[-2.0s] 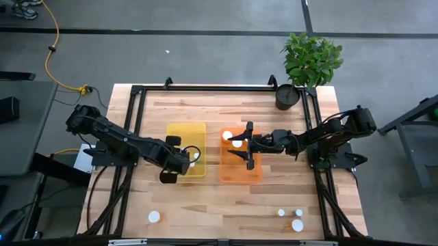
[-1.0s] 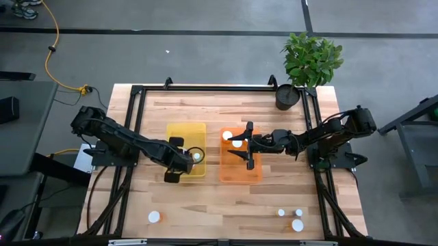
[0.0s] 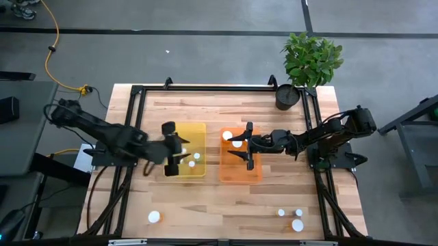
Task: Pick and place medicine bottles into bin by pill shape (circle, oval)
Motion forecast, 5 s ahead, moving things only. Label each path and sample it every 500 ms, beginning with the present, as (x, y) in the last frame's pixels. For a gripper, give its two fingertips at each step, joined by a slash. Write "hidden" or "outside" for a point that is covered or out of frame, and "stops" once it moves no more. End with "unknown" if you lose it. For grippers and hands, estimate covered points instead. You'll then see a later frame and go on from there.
robot's left gripper: (190, 143)/(190, 154) (183, 139)/(184, 149) (184, 135)/(185, 144) stops
robot's right gripper: (227, 151)/(227, 141) (227, 151)/(227, 141) (227, 151)/(227, 141) (227, 151)/(227, 141) (239, 173)/(240, 164) (268, 205)/(271, 196) (279, 216)/(285, 209) stops

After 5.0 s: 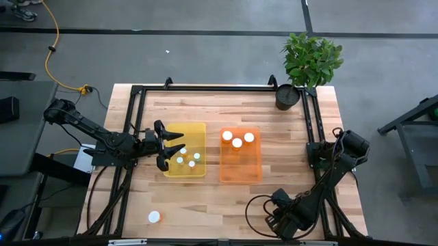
small amber medicine bottle: hidden hidden hidden hidden (201, 153) hidden (174, 138) stops
robot's left gripper: (184, 135)/(185, 144) (184, 135)/(185, 144) (184, 135)/(185, 144) (184, 136)/(185, 145) (176, 128)/(178, 136) (176, 129)/(178, 137) (177, 132)/(179, 140) (180, 139)/(180, 149) (183, 145)/(183, 155) (188, 168)/(179, 186) (174, 197)/(167, 215)
robot's right gripper: (279, 213)/(283, 210) (279, 213)/(283, 210) (273, 211)/(276, 208) (223, 181)/(224, 177) (203, 152)/(204, 149) (201, 150)/(202, 146) (241, 160)/(242, 155) stops

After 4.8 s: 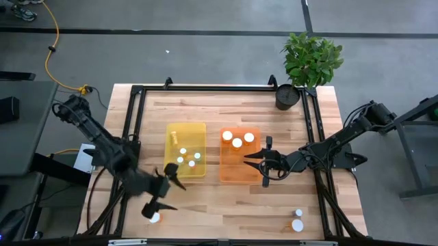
large amber medicine bottle: (155, 217) hidden (155, 217) (155, 217) (155, 217) (159, 215) (196, 182) (218, 165) hidden hidden hidden
robot's left gripper: (187, 191)/(177, 209) (164, 208)/(157, 225) (160, 210)/(153, 226) (160, 211)/(153, 225) (159, 212)/(153, 223) (162, 212)/(157, 221) (197, 177)/(194, 186) (221, 158)/(219, 167) (231, 151)/(228, 160) (230, 148)/(228, 157) (229, 146)/(226, 157)

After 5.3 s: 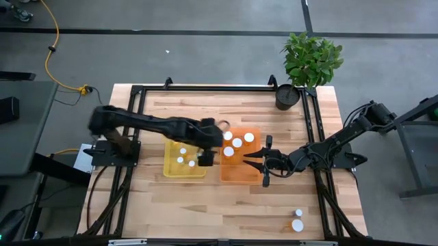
robot's left gripper: (218, 139)/(217, 152) (193, 150)/(192, 163) (183, 145)/(182, 159) stops
robot's right gripper: (243, 161)/(244, 156) (243, 161)/(244, 156) (243, 160)/(244, 155) (255, 181)/(258, 168) (298, 208)/(312, 201) (293, 219)/(306, 213) (293, 214)/(304, 208) (298, 214)/(304, 211) (277, 196)/(281, 193) (245, 161)/(248, 157) (245, 154)/(247, 150)

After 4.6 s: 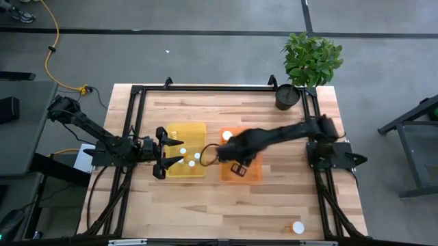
robot's right gripper: (246, 159)/(248, 154) (245, 154)/(247, 150) (243, 155)/(246, 150) (241, 155)/(244, 144) (251, 191)/(253, 178) (271, 208)/(276, 198) (297, 223)/(310, 220) (295, 230)/(308, 226) (294, 228)/(306, 224) (297, 226)/(309, 221) (296, 226)/(308, 221)

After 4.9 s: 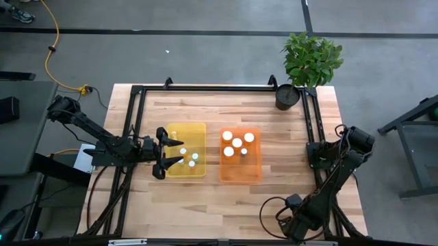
large amber medicine bottle: hidden hidden hidden hidden hidden hidden hidden hidden (239, 183) (230, 170) (229, 171)
robot's right gripper: (296, 227)/(307, 222) (296, 224)/(308, 219) (296, 226)/(307, 220) (295, 226)/(308, 219) (294, 228)/(309, 220) (295, 228)/(309, 220) (297, 228)/(307, 223) (266, 232)/(270, 223) (248, 178)/(252, 169) (250, 168)/(253, 160) (250, 167)/(252, 158)

